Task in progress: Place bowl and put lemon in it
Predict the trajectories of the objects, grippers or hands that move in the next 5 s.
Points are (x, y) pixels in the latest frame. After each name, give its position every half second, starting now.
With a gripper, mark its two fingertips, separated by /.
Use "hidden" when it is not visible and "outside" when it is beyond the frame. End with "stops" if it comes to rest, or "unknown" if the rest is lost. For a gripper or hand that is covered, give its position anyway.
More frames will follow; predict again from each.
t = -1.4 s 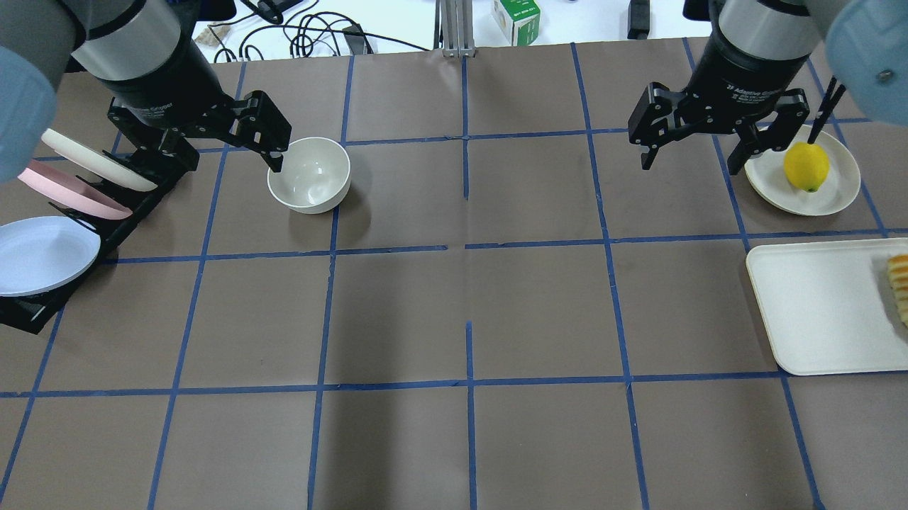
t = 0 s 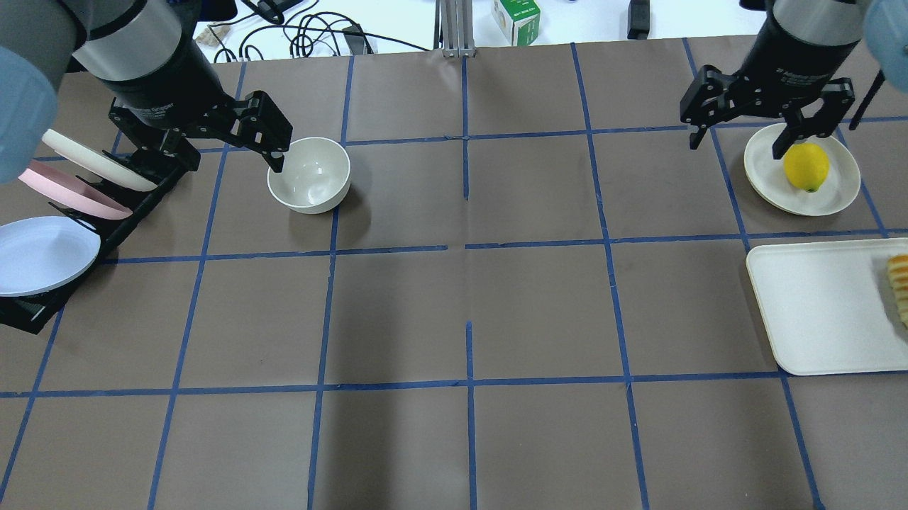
white bowl: (309, 176) (309, 176) (309, 176) (309, 176) (309, 176) (309, 176) (315, 178) (372, 175) (451, 213) (459, 223) (461, 230)
yellow lemon: (806, 167) (806, 167) (806, 167) (806, 167) (806, 167) (806, 167) (817, 166) (837, 145) (831, 106) (741, 106) (643, 110)
robot's left gripper: (202, 164)/(278, 165) (203, 165)/(279, 165) (208, 167)/(274, 163) (247, 183)/(298, 179) (251, 187)/(297, 183) (273, 187)/(278, 186) (275, 180)/(275, 180) (332, 182)/(332, 182) (413, 219)/(413, 219) (418, 235)/(418, 235) (365, 211)/(405, 203)
robot's right gripper: (693, 146)/(769, 154) (774, 129)/(847, 132) (819, 132)/(887, 134) (808, 143)/(868, 146) (799, 162)/(854, 166) (791, 170)/(843, 174) (798, 169)/(835, 173) (819, 148)/(858, 152) (813, 111)/(856, 113) (723, 98)/(768, 96) (615, 110)/(658, 111)

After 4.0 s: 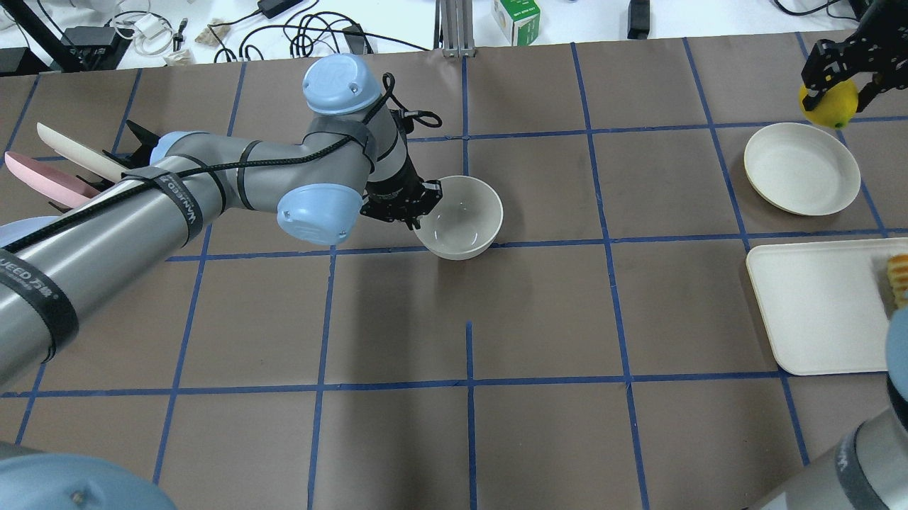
yellow lemon: (830, 102) (732, 106) (634, 111) (546, 149) (493, 186) (467, 208) (465, 218) (467, 228) (467, 232) (467, 234) (465, 240)
robot's left gripper: (414, 222)/(414, 222) (418, 235)/(418, 235) (356, 208)/(400, 200) (266, 178)/(331, 174) (243, 162)/(314, 160) stops
robot's right gripper: (808, 109)/(852, 110) (712, 98)/(756, 97) (607, 113)/(650, 114) (522, 157)/(564, 159) (466, 192)/(506, 194) (448, 213)/(486, 215) (448, 225)/(485, 227) (449, 232)/(485, 234) (450, 237)/(486, 238) (450, 238)/(485, 239) (443, 231)/(491, 233)

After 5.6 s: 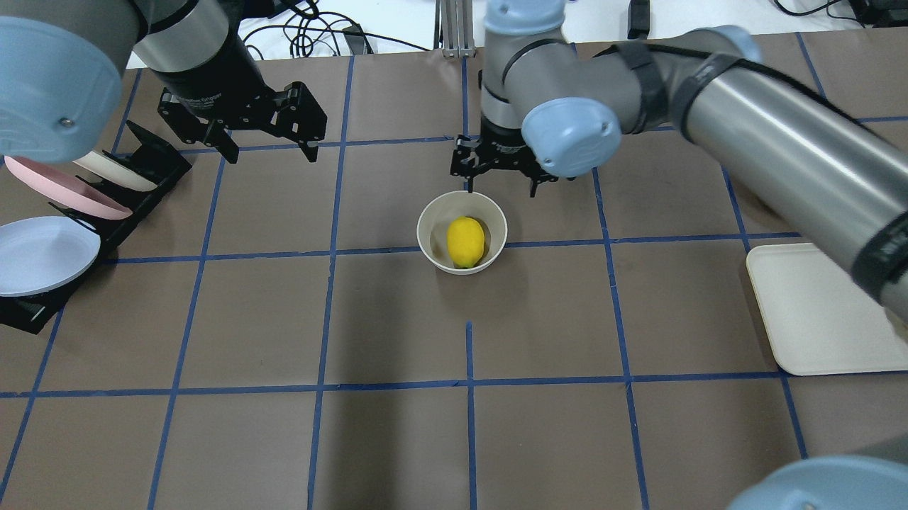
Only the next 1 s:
robot's right gripper: (485, 184)/(542, 189) (616, 153)/(684, 155) (669, 150)/(747, 150)

